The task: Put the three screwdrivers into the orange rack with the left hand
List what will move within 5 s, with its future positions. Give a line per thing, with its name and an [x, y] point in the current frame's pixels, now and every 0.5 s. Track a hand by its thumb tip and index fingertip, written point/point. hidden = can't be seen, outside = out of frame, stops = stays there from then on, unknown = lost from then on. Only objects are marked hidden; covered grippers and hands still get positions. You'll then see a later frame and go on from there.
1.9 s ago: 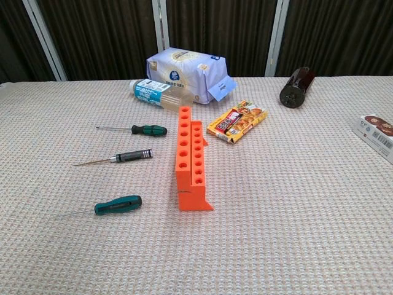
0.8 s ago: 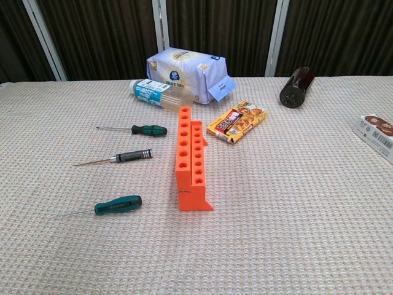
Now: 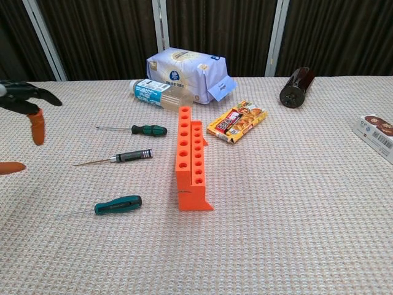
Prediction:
large teal and black screwdriver: [107, 207] [107, 207] [107, 207] [107, 207] [107, 206] [110, 198] [125, 162] [153, 108] [181, 89] [189, 101] [189, 98]
left robot hand: [24, 167]/[39, 143] [91, 193]/[109, 169] [119, 203]/[134, 182] [121, 213]/[134, 194] [122, 216]/[134, 197] [127, 204]/[137, 189] [135, 157]/[141, 140] [153, 89]/[155, 72] [176, 65]/[176, 46] [188, 78]/[187, 60] [186, 75]/[186, 56]

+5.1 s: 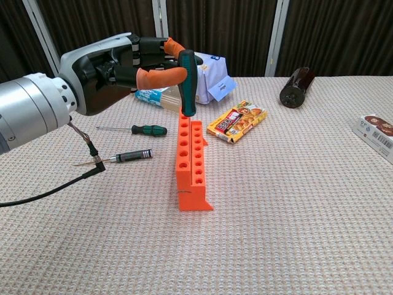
large teal and black screwdriver: [189, 97] [187, 108] [185, 102] [185, 106] [185, 124] [179, 138] [180, 148] [181, 152] [179, 153] [179, 144] [179, 152]
left robot hand: [185, 74]/[185, 54] [187, 84]/[187, 68] [183, 81]/[184, 61] [184, 86]/[185, 68] [186, 109]/[187, 90] [179, 125]/[180, 105] [181, 136]/[182, 116] [182, 140]/[184, 120] [181, 143]/[184, 122] [173, 131]/[181, 112] [174, 138]/[181, 112]

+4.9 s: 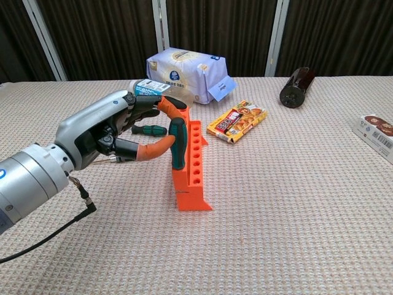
black and silver screwdriver: [122, 158] [122, 158] [122, 158] [122, 158] [122, 158] [122, 158] [122, 158] [122, 158] [122, 158] [125, 157] [128, 143]
left robot hand: [174, 139]/[181, 120] [176, 133]/[179, 79] [110, 88]/[124, 82] [116, 129]/[125, 116] [127, 150]/[135, 136] [135, 154]/[141, 143] [139, 157]/[143, 146] [141, 161]/[145, 148] [143, 163]/[147, 150] [147, 160]/[150, 150] [146, 139]/[148, 127]

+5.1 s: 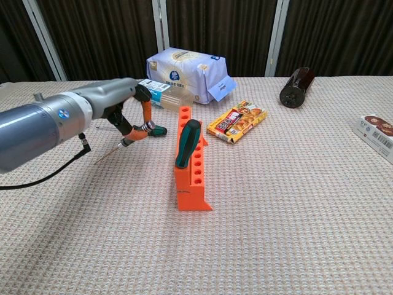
black and silver screwdriver: [128, 140] [143, 90] [164, 61] [172, 67] [174, 70] [173, 81] [175, 94] [182, 112] [182, 120] [181, 125] [182, 127]
left robot hand: [146, 134]/[148, 122] [144, 73]/[140, 56] [162, 35]/[155, 16] [170, 42]/[165, 23] [173, 47]/[167, 28] [173, 58]/[168, 39] [175, 74]/[170, 55] [184, 95]/[180, 77] [184, 106]/[181, 87] [184, 110]/[181, 93] [185, 113]/[181, 96]

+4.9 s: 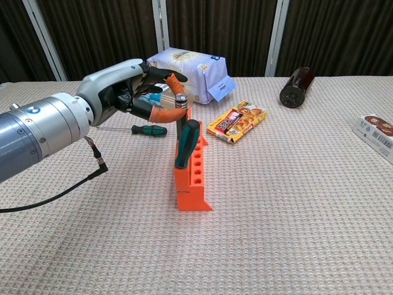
small green and black screwdriver: [139, 130] [139, 130] [139, 130] [139, 130] [139, 130] [139, 130] [139, 130] [139, 130] [137, 129] [138, 119] [124, 65]
left robot hand: [185, 112]/[181, 95] [184, 118]/[181, 100] [181, 113]/[187, 77] [148, 79]/[161, 49] [126, 83]/[137, 71] [135, 111]/[147, 99] [151, 132]/[163, 118] [154, 135]/[162, 125] [154, 135]/[159, 126] [153, 120]/[157, 111] [125, 51]/[128, 38]

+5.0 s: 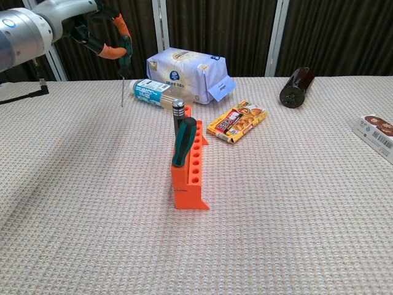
small green and black screwdriver: [124, 65] [137, 42] [155, 45] [169, 47] [174, 50] [170, 47] [172, 58] [175, 73] [179, 84] [180, 93] [179, 99]
left robot hand: [125, 51]/[128, 38] [128, 22]/[133, 9] [145, 20]/[148, 6] [160, 23]/[157, 6] [165, 25]/[160, 9] [162, 24]/[157, 7] [165, 34]/[162, 17] [170, 51]/[168, 36] [175, 69]/[174, 54] [177, 79]/[176, 64] [177, 86]/[176, 71]

